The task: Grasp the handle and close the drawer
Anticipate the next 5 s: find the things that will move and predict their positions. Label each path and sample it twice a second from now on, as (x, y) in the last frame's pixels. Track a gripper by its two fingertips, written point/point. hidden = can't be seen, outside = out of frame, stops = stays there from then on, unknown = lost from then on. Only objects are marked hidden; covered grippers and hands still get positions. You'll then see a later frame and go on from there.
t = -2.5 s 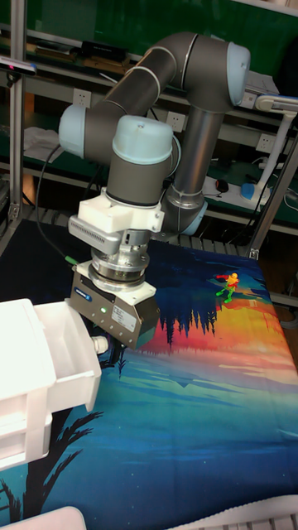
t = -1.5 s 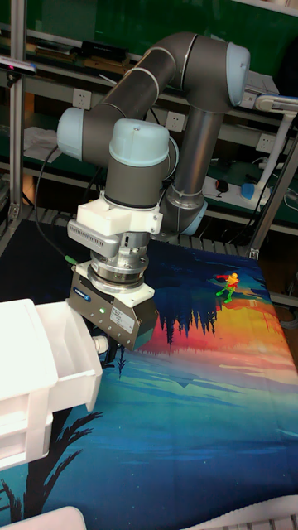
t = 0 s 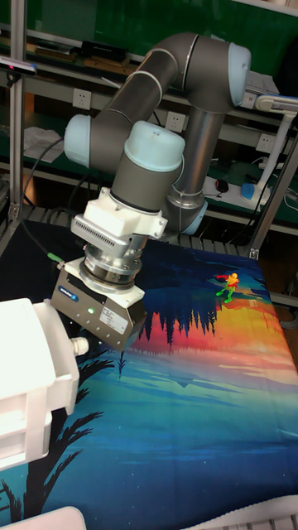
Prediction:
white drawer with knob: (39, 360) (31, 362) (28, 362) stops
robot gripper: (74, 356)/(84, 363) (67, 354)/(76, 361) (70, 352)/(79, 358) (86, 349)/(94, 354) (103, 346)/(109, 350) (120, 346)/(126, 349) (131, 346)/(137, 349) (139, 344)/(145, 347) (141, 343)/(147, 346) (140, 343)/(146, 346) (128, 346)/(134, 350)

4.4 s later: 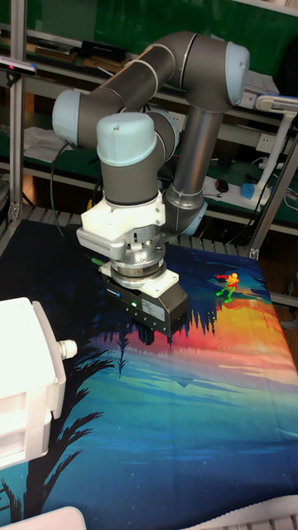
robot gripper: (142, 342)/(148, 345) (130, 346)/(136, 349) (118, 349)/(124, 353) (106, 353)/(112, 357) (106, 351)/(112, 355) (106, 349)/(111, 353) (105, 347)/(111, 351) (91, 345)/(101, 351) (78, 346)/(92, 355) (70, 353)/(85, 364) (66, 360)/(80, 370)

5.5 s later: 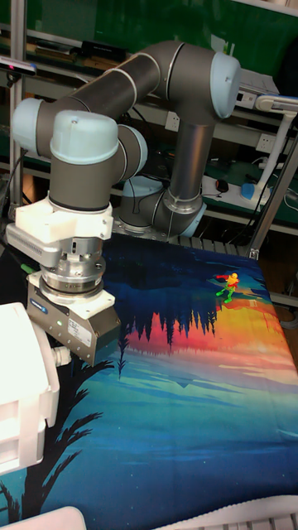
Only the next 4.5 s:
white drawer with knob: (22, 369) (19, 370) (17, 370) (14, 371) (24, 374) (34, 377) stops
white plastic drawer cabinet: (15, 388) (15, 389) (15, 390) (15, 391) (18, 394) (22, 396) stops
robot gripper: (62, 367)/(74, 377) (57, 369)/(68, 378) (51, 370)/(62, 380) (46, 372)/(55, 381) (56, 367)/(83, 379) (67, 362)/(111, 377) (83, 356)/(125, 370) (100, 349)/(136, 362) (116, 346)/(136, 353) (129, 345)/(134, 346)

